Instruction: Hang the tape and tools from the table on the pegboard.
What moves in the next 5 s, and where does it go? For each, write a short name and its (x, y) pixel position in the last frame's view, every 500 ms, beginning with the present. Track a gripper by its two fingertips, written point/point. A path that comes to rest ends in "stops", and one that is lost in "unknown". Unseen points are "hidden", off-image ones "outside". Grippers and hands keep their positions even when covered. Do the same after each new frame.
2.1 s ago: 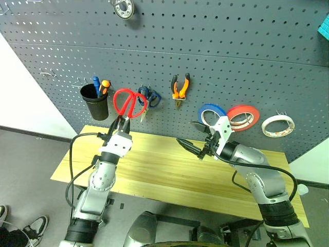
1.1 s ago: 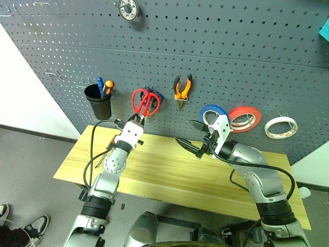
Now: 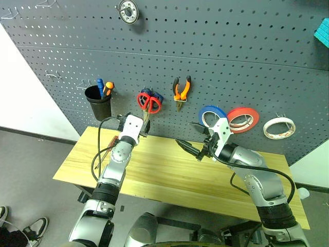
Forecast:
red-handled scissors: (148, 107) (145, 105) (142, 102) (134, 99) (123, 96) (116, 93) (115, 89) (113, 89) (109, 89) (106, 89) (103, 89)
red-handled screwdriver: (107, 151) (106, 150) (104, 149) (96, 148) (87, 148) (83, 148) (81, 146) (80, 146) (79, 146) (78, 146) (82, 147)
left gripper: (130, 113)/(149, 120) (106, 126)/(127, 132) (81, 140)/(102, 145) (70, 146)/(93, 150) (71, 145)/(94, 148) (71, 143)/(95, 145) (71, 145)/(94, 148) (73, 144)/(93, 146) (77, 141)/(91, 143) (80, 138)/(90, 139) (83, 137)/(89, 139)
right gripper: (188, 123)/(175, 139) (189, 129)/(176, 145) (190, 136)/(178, 153) (196, 147)/(184, 164) (204, 160)/(191, 178) (214, 174)/(200, 193) (226, 186)/(212, 207) (234, 194)/(220, 216) (238, 196)/(224, 220) (243, 199)/(228, 224) (243, 198)/(228, 222)

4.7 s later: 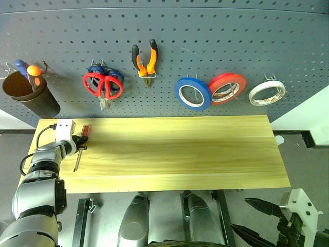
red-handled scissors: (103, 89) (102, 89) (104, 91) (121, 98) (136, 104) (150, 103) (161, 102) (162, 103) (157, 103) (150, 104) (148, 104)
red-handled screwdriver: (82, 146) (82, 147) (89, 154) (98, 148) (104, 136) (93, 98) (87, 61) (99, 40) (111, 52) (105, 68) (101, 84)
left gripper: (82, 137)/(88, 138) (83, 137)/(89, 139) (88, 146)/(95, 147) (98, 140)/(105, 142) (104, 129)/(111, 131) (90, 83)/(99, 87) (83, 50)/(94, 55) (95, 31)/(104, 34) (110, 47)/(117, 49) (104, 62)/(110, 64) (92, 65)/(108, 69)
right gripper: (244, 199)/(230, 224) (242, 197)/(227, 221) (223, 174)/(209, 194) (210, 154)/(197, 173) (198, 137)/(186, 155) (194, 129)/(182, 149) (191, 125)/(179, 146) (191, 128)/(179, 149) (192, 131)/(180, 152) (195, 131)/(182, 151) (195, 130)/(182, 151)

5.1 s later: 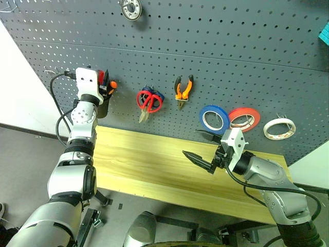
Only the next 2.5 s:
red-handled scissors: (148, 104) (146, 105) (136, 106) (132, 108) (129, 109) (126, 110)
red-handled screwdriver: (100, 86) hidden (86, 91) (81, 93) (77, 95) (75, 96)
left gripper: (90, 65)/(107, 69) (100, 51)/(124, 61) (132, 50)/(154, 68) (134, 91)/(152, 104) (136, 131)/(150, 140) (137, 147)/(151, 153)
right gripper: (195, 130)/(182, 151) (196, 128)/(183, 148) (201, 127)/(188, 147) (213, 139)/(198, 154) (224, 150)/(207, 161) (228, 154)/(210, 164)

